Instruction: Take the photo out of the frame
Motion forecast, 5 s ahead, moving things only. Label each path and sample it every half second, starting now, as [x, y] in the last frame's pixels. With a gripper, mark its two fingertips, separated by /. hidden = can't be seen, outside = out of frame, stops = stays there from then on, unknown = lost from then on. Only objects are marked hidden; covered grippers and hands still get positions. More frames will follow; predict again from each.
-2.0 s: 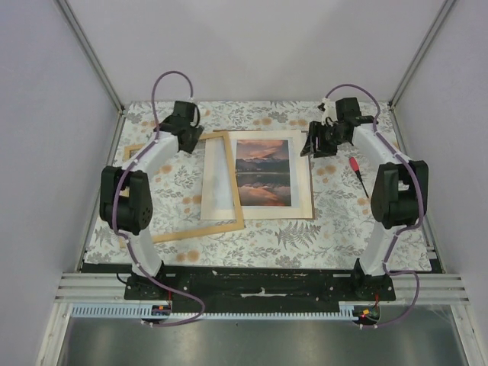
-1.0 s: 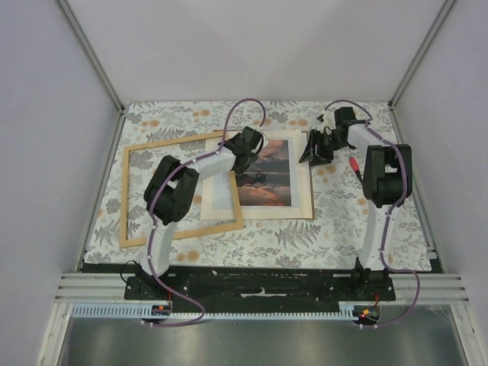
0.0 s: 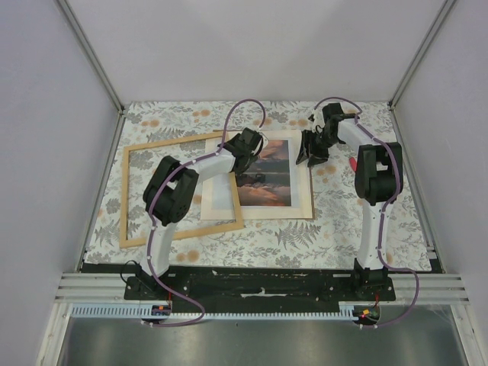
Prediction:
sunset landscape photo: [258, 173] [258, 173] [246, 178] [233, 184] stops
light wooden frame: [178, 186] [177, 187] [168, 191] [160, 196] stops
cream mat border: [256, 174] [253, 175] [239, 181] [226, 188] stops
robot's left gripper: [224, 154]/[235, 166] [223, 155]/[235, 168] [218, 159]/[230, 172] [219, 162]/[230, 175] stops
robot's right gripper: [298, 163]/[308, 165] [291, 167]/[302, 168] [277, 169]/[287, 171] [262, 172]/[269, 176] [258, 174]/[265, 178] [272, 168]/[281, 170] [282, 199]/[292, 201] [278, 228]/[287, 228] [274, 222]/[286, 224] [268, 218]/[279, 223] [261, 206]/[270, 209]

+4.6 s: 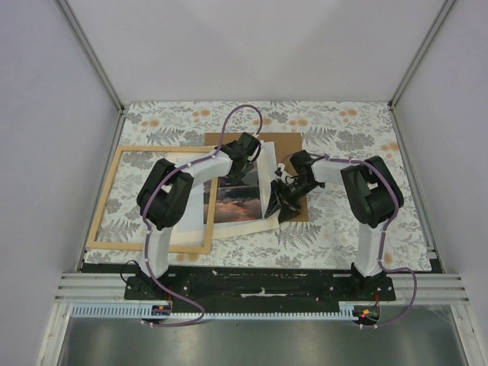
sunset landscape photo: [230, 185] [231, 185] [232, 185] [235, 185] [238, 185] [239, 185] stops
cream mat border: [223, 189] [224, 189] [226, 189] [228, 189] [231, 188] stops
robot's right gripper: [266, 216]/[277, 222] [261, 205]/[270, 207] [270, 190]/[276, 193] [273, 189]/[273, 189] [278, 176]/[279, 176] [280, 177]/[281, 177] [285, 177]/[285, 177] [296, 145]/[297, 145] [286, 168]/[294, 169] [286, 175]/[294, 176] [293, 211]/[301, 213]

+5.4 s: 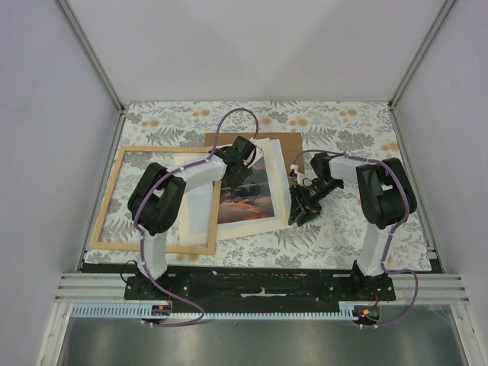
sunset landscape photo: [242, 185] [242, 185] [242, 185] [241, 184] [241, 184] [241, 184] [241, 184] [241, 183] [242, 181] [246, 176] [252, 175]
cream mat border: [233, 188] [233, 188] [232, 188] [232, 187] [232, 187] [232, 187] [232, 187] [232, 187] [234, 185] [239, 181] [241, 181]
robot's left gripper: [220, 170]/[232, 183] [220, 170]/[232, 183] [220, 170]/[232, 183] [220, 170]/[232, 183] [220, 170]/[232, 183] [220, 170]/[232, 183] [220, 170]/[232, 183] [220, 170]/[232, 183] [220, 170]/[232, 183] [215, 161]/[228, 174] [215, 160]/[228, 174]
robot's right gripper: [289, 223]/[297, 225] [289, 225]/[298, 227] [284, 221]/[293, 224] [282, 208]/[290, 210] [275, 199]/[281, 200] [279, 188]/[284, 192] [277, 184]/[279, 187] [280, 179]/[281, 180] [281, 177]/[281, 177] [283, 164]/[283, 164] [283, 156]/[283, 156]

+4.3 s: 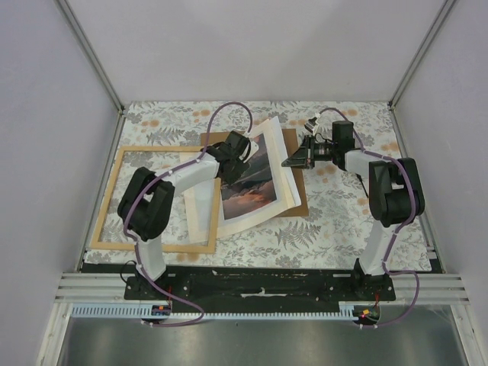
sunset landscape photo: [244, 177] [250, 175] [256, 173] [271, 169] [317, 136] [317, 119] [294, 134] [296, 165] [301, 181] stops
cream mat border: [239, 181] [241, 181] [243, 181] [245, 181] [249, 185] stops
robot's left gripper: [216, 164]/[229, 177] [215, 160]/[228, 174] [215, 158]/[229, 171] [215, 158]/[228, 171] [213, 155]/[227, 168] [212, 153]/[226, 167] [211, 150]/[225, 163] [205, 147]/[221, 160] [187, 148]/[205, 161] [157, 153]/[182, 165] [140, 173]/[170, 184]
robot's right gripper: [283, 165]/[283, 165] [283, 159]/[283, 159] [285, 149]/[285, 149] [307, 147]/[307, 147] [329, 113]/[329, 113] [321, 87]/[321, 87] [322, 111]/[322, 111] [337, 173]/[337, 173] [348, 180]/[350, 180] [352, 165]/[376, 165] [372, 158]/[408, 151]

